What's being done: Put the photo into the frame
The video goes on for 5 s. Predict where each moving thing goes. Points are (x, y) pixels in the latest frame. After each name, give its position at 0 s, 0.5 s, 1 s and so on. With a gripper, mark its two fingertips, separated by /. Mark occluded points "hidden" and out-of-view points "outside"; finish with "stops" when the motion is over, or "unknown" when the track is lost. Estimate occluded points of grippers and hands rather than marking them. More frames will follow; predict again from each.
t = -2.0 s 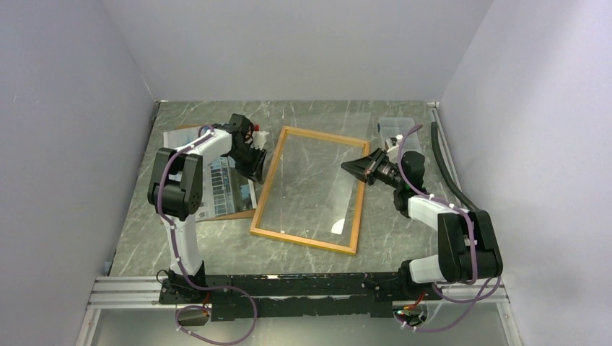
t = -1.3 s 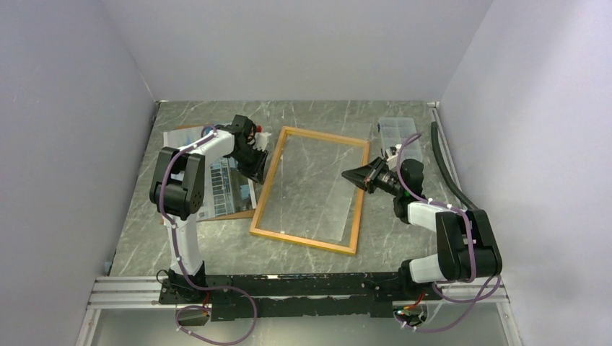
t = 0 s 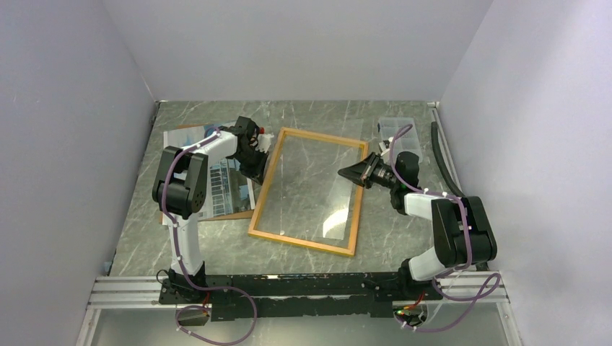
robot's left gripper: (262, 183)/(263, 184) (262, 183)/(262, 184) (262, 183)/(262, 184) (262, 183)/(262, 183) (262, 184)/(262, 184) (263, 184)/(263, 184) (263, 184)/(263, 184) (263, 184)/(263, 184) (263, 184)/(263, 184) (269, 189)/(269, 189) (219, 148)/(237, 151)
robot's right gripper: (339, 171)/(339, 171) (336, 173)/(336, 173) (336, 173)/(336, 173) (338, 179)/(338, 179) (337, 181)/(340, 184) (336, 180)/(348, 187) (339, 183)/(355, 190) (342, 181)/(359, 188) (350, 180)/(369, 187) (354, 184)/(370, 190) (320, 151)/(339, 155)

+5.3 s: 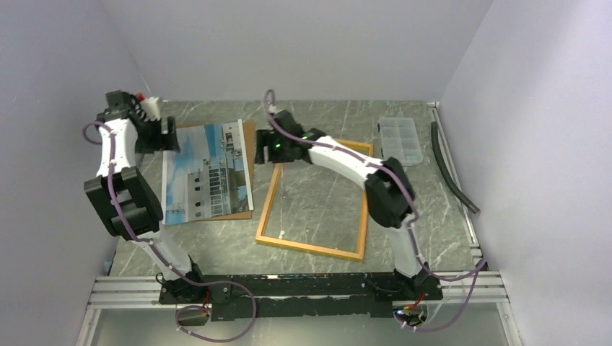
photo of a building: (205, 172) (205, 172) (205, 172) (205, 172) (205, 172) (206, 172) (207, 171) (208, 171) (208, 171) (209, 166) (261, 125)
robot's left gripper: (156, 152)/(180, 150) (159, 194)/(176, 191) (165, 198)/(176, 196) (165, 198)/(174, 197) (166, 198)/(174, 197) (166, 198)/(174, 196) (168, 197)/(175, 196) (170, 196)/(177, 195) (171, 195)/(177, 195) (173, 195)/(180, 194) (152, 180)/(175, 176)
robot's right gripper: (257, 161)/(275, 160) (242, 190)/(260, 187) (239, 200)/(255, 199) (239, 196)/(253, 199) (241, 194)/(255, 196) (241, 196)/(256, 197) (240, 199)/(254, 200) (237, 194)/(250, 196) (241, 201)/(251, 205) (243, 196)/(243, 196) (275, 146)/(275, 146)

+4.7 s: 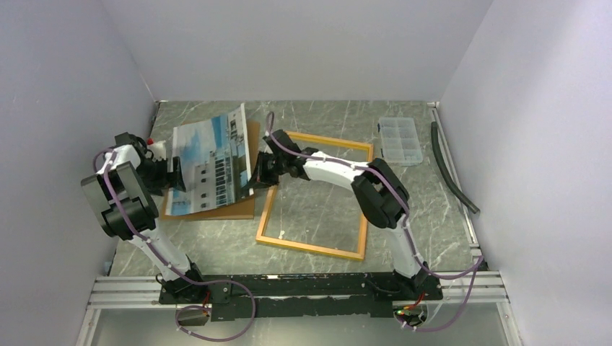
photo of a building: (210, 161) (307, 92) (343, 159) (315, 181) (300, 191) (307, 190) (314, 192) stops
robot's left gripper: (163, 194)/(185, 190) (159, 177)/(183, 173) (175, 178)/(197, 176) (176, 182)/(198, 181) (176, 182)/(198, 181) (177, 183)/(198, 182) (177, 183)/(198, 182) (177, 183)/(198, 182) (171, 180)/(194, 179) (162, 176)/(185, 175) (154, 185)/(170, 182)
robot's right gripper: (248, 187)/(248, 187) (322, 143)/(322, 143) (305, 205)/(305, 205) (279, 202)/(279, 202) (259, 213)/(259, 213) (265, 204)/(265, 204) (282, 212)/(282, 212) (285, 214)/(286, 214) (277, 212)/(292, 216) (269, 203)/(287, 204) (239, 180)/(258, 180)

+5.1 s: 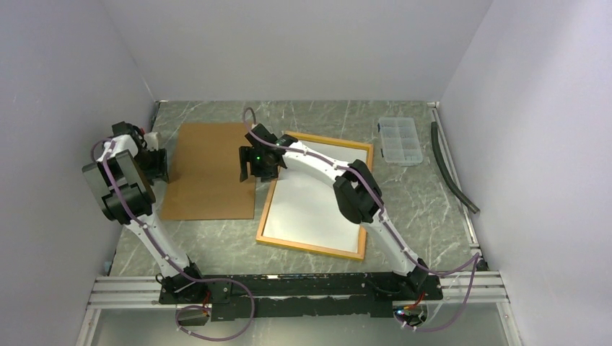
brown backing board: (213, 170) (211, 169) (209, 167) (204, 164) (198, 164) (205, 163) (215, 151) (236, 111) (237, 118) (232, 128) (233, 145)
robot's left gripper: (154, 184)/(169, 182) (158, 181)/(169, 180) (165, 181)/(169, 181) (167, 178)/(168, 178) (170, 175)/(170, 175) (175, 174)/(175, 174) (182, 166)/(197, 167) (195, 141)/(210, 167) (203, 143)/(213, 169) (210, 152)/(210, 152) (213, 153)/(213, 153)
robot's right gripper: (242, 180)/(262, 180) (240, 172)/(258, 175) (237, 165)/(254, 172) (233, 154)/(242, 164) (207, 162)/(211, 169) (215, 167)/(218, 169) (230, 171)/(230, 171) (260, 113)/(260, 114) (258, 132)/(258, 132) (252, 131)/(262, 147) (297, 166)/(315, 140)

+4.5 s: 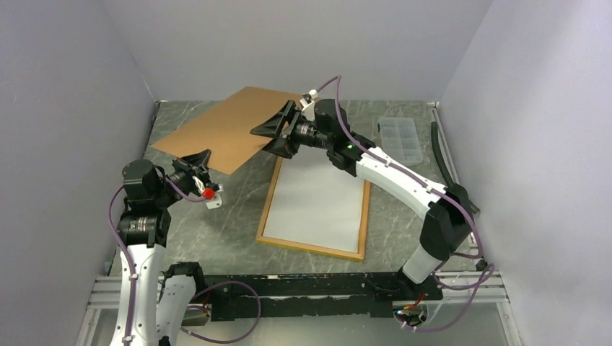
brown backing board: (232, 127) (233, 144) (234, 162) (242, 151) (256, 132) (273, 113) (319, 143) (314, 170) (315, 177) (318, 183) (319, 186)
robot's left gripper: (210, 152)/(210, 152) (213, 153)/(213, 154) (217, 169)/(218, 169) (217, 167)/(217, 167) (208, 130)/(220, 162) (169, 80)/(200, 105) (183, 111)/(207, 120) (217, 156)/(233, 159) (237, 161)/(251, 165) (246, 169)/(259, 172) (253, 173)/(265, 177)
robot's right gripper: (252, 131)/(261, 145) (296, 164)/(314, 140) (292, 173)/(299, 143) (281, 170)/(282, 161) (276, 163)/(276, 162) (292, 122)/(293, 121) (348, 145)/(348, 145) (344, 152)/(344, 152) (347, 165)/(347, 165) (349, 173)/(349, 173) (348, 174)/(349, 174)

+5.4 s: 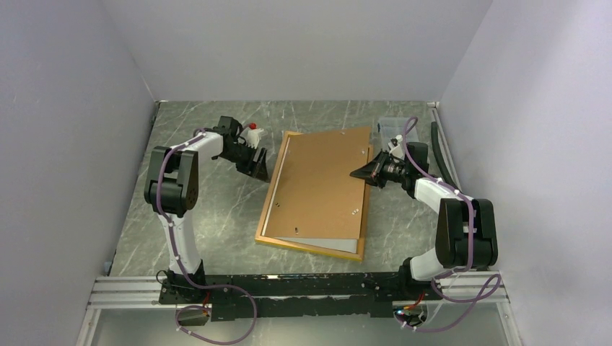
robot's left gripper: (259, 177)/(269, 181) (266, 181)/(270, 183) (269, 184)/(271, 184) (269, 185)/(271, 185) (265, 184)/(266, 185) (262, 184)/(264, 184) (262, 184)/(267, 184) (267, 193)/(271, 193) stops
robot's right gripper: (352, 174)/(352, 174) (352, 174)/(352, 174) (351, 176)/(351, 176) (347, 175)/(352, 180) (348, 176)/(368, 187) (343, 174)/(364, 183) (293, 186)/(310, 186) (275, 207)/(290, 205) (268, 208)/(282, 206) (265, 209)/(277, 206) (264, 209)/(276, 206)

